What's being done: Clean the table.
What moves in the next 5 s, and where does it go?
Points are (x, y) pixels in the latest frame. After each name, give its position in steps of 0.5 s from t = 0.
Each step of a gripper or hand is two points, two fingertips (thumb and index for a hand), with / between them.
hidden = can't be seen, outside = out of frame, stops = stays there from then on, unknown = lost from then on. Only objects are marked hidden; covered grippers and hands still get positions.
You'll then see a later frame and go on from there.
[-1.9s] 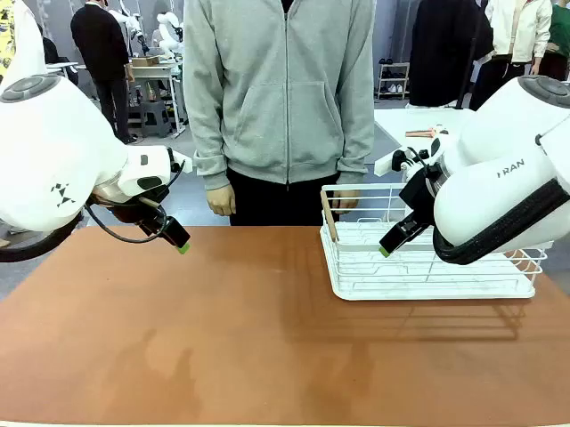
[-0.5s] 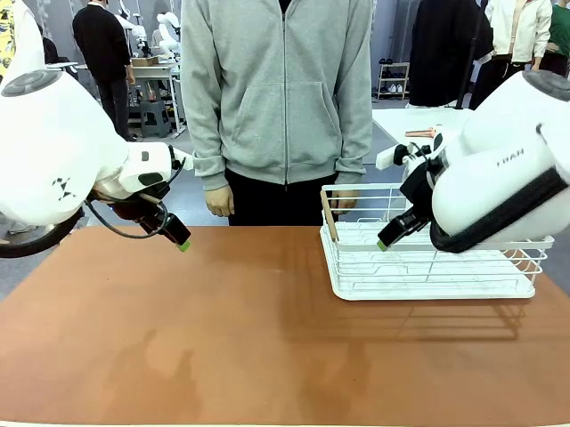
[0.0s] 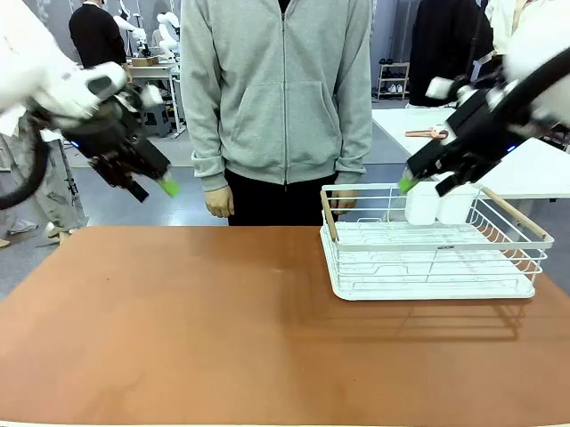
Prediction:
pink lint roller: (431, 133) (431, 133) (431, 133) (431, 133) (431, 133) (431, 133) (431, 133) (433, 132) (441, 124) (393, 124) (330, 127)
hand on the left: (232, 213)/(226, 217) (231, 213)/(224, 217) (228, 213)/(222, 216) (226, 212)/(220, 215) (225, 211)/(219, 215) (230, 214)/(225, 218) (255, 221)/(249, 226) (294, 208)/(287, 212) (321, 195)/(312, 201) (310, 176)/(300, 182) (289, 155)/(278, 161)
hand on the right: (331, 209)/(338, 213) (330, 209)/(337, 213) (328, 207)/(335, 211) (326, 205)/(333, 209) (324, 205)/(331, 208) (330, 196)/(336, 200) (369, 159)/(375, 162) (415, 123)/(421, 126) (437, 121)/(433, 126) (391, 116)/(386, 124) (329, 111)/(324, 122)
robot's left gripper: (174, 195)/(146, 199) (94, 144)/(78, 181) (20, 136)/(10, 182) outside outside stops
robot's right gripper: (437, 192)/(402, 187) (497, 174)/(473, 139) outside/(559, 132) outside outside stops

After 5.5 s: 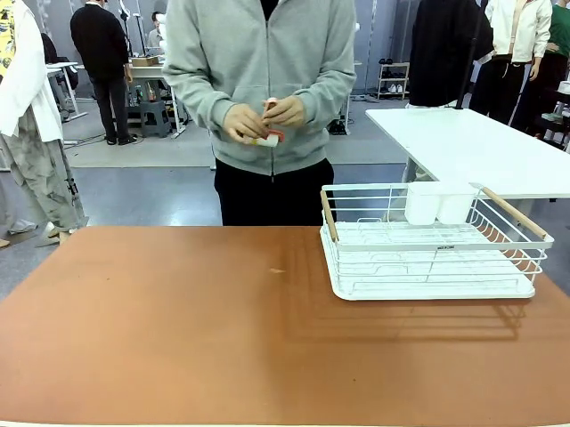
pink lint roller: (268, 130) (189, 144) (134, 158) (121, 167) (115, 169) (105, 171) (101, 172) (97, 172) (96, 172) (98, 171) (100, 168)
hand on the left: (267, 133)/(256, 140) (185, 141)/(176, 152) (130, 150)/(123, 165) (118, 159)/(116, 175) (112, 160)/(112, 178) (102, 163)/(102, 181) (97, 164)/(98, 182) stops
hand on the right: (266, 106)/(263, 119) (313, 161)/(314, 169) (347, 199)/(351, 204) (358, 208)/(361, 212) (359, 209)/(362, 213) (352, 210)/(355, 215) (347, 211)/(349, 216) (342, 211)/(343, 217) stops
robot's left gripper: outside outside outside outside (20, 126)/(3, 173) (36, 112)/(12, 159) (54, 131)/(28, 176) (62, 137)/(40, 183) (64, 150)/(54, 174) (68, 156)/(65, 163) (70, 153)/(67, 164)

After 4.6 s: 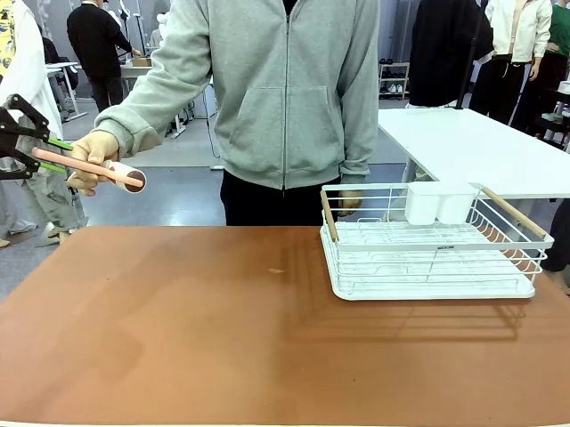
pink lint roller: (99, 171) (100, 167) (100, 167) (100, 167) (100, 167) (100, 167) (100, 167) (100, 167) (100, 167) (101, 166) (119, 166)
white wire dish rack: (432, 244) (432, 244) (432, 244) (432, 244) (432, 244) (432, 244) (432, 244) (432, 244) (408, 206) (324, 165) (274, 146)
hand on the left: (94, 163)/(95, 181) (96, 162)/(97, 181) (99, 172)/(105, 195) (198, 209)/(190, 214) (227, 213)/(222, 218) (279, 213)/(274, 221) (307, 224)/(298, 236) (336, 235)/(322, 251) (305, 195)/(301, 225) (227, 146)/(240, 161) (198, 118)/(208, 140)
hand on the right: (339, 210)/(341, 215) (339, 210)/(342, 214) (340, 210)/(342, 215) (341, 211)/(343, 217) (364, 207)/(368, 213) (449, 191)/(463, 200) (465, 210)/(480, 223) (480, 229)/(497, 246) (460, 182)/(470, 204) (394, 135)/(389, 160) (357, 115)/(347, 142)
robot's left gripper: (68, 159)/(67, 161) (70, 153)/(67, 164) (71, 153)/(67, 164) (71, 153)/(67, 164) (71, 153)/(67, 164) (71, 153)/(67, 164) (71, 153)/(67, 164) (71, 153)/(67, 164) (71, 153)/(67, 164) (71, 152)/(68, 162) (86, 144)/(82, 154)

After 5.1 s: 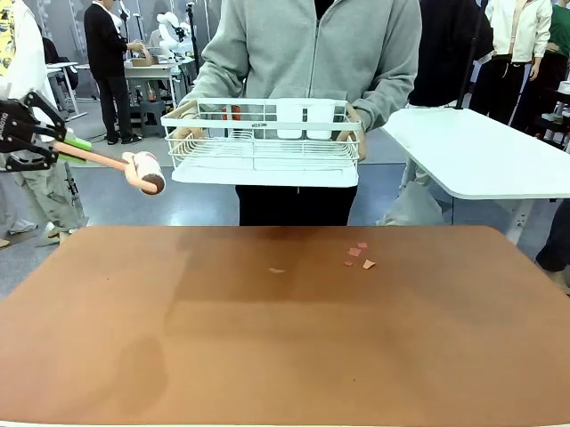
pink lint roller: (123, 166) (137, 197) (142, 205) (180, 218) (234, 232) (271, 238) (282, 237) (287, 239) (298, 243) (305, 244) (313, 246)
white wire dish rack: (265, 142) (276, 141) (261, 130) (244, 121) (243, 118) (253, 118) (263, 118) stops
hand on the left: (192, 113)/(201, 136) (203, 111)/(210, 135) (195, 102)/(202, 127) (181, 97)/(191, 123) (180, 95)/(191, 122) (189, 92)/(198, 120) (198, 92)/(206, 119) stops
hand on the right: (349, 111)/(338, 138) (354, 110)/(346, 137) (336, 102)/(328, 130) (314, 95)/(306, 121) (312, 92)/(304, 118) (322, 91)/(314, 118) (330, 92)/(321, 118) stops
robot's left gripper: (91, 152)/(87, 162) (109, 182)/(105, 191) (111, 183)/(106, 191) (156, 203)/(151, 211) (212, 215)/(207, 222) (253, 221)/(248, 228) (261, 221)/(256, 227) (263, 221)/(258, 227) (280, 225)/(275, 231) (290, 226)/(285, 232) (294, 229)/(289, 235)

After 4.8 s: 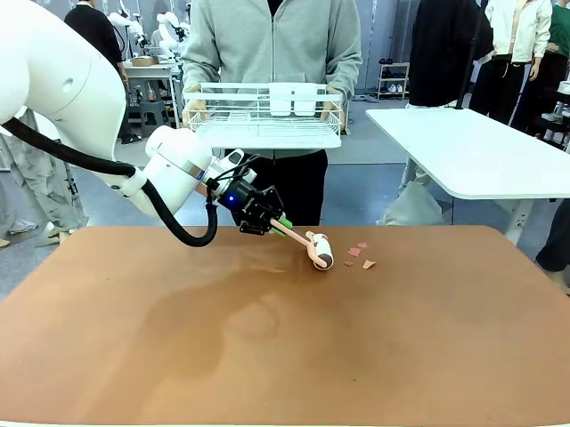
pink lint roller: (308, 246) (321, 246) (336, 248) (353, 248) (363, 242) (374, 236) (357, 222) (324, 206) (293, 206) (261, 206) (269, 205)
red paper scrap: (354, 252) (354, 252) (354, 252) hidden hidden (387, 223) (369, 211) (338, 196) (308, 196) (278, 197) (285, 196)
robot's left gripper: (291, 228)/(286, 234) (302, 230)/(297, 236) (319, 232)/(314, 237) (336, 233)/(330, 239) (347, 234)/(342, 240) (358, 232)/(353, 238) (352, 199)/(347, 206) (295, 187)/(290, 194) (239, 187)/(235, 194) (240, 190)/(236, 197) (245, 189)/(241, 196)

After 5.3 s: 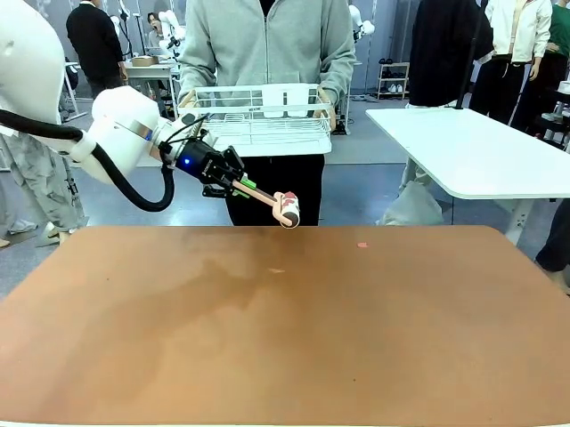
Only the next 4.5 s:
pink lint roller: (273, 205) (283, 212) (290, 218) (300, 230) (310, 235) (327, 236) (343, 237) (358, 238) (372, 239) (377, 225)
red paper scrap: (289, 196) (297, 203) (305, 209) (314, 220) (316, 224) hidden hidden hidden hidden hidden
robot's left gripper: (254, 189)/(250, 195) (265, 196)/(261, 202) (272, 201)/(267, 207) (285, 213)/(280, 219) (289, 219)/(284, 225) (303, 220)/(298, 225) (326, 222)/(321, 227) (338, 223)/(333, 229) (354, 225)/(349, 230) (359, 214)/(354, 220)

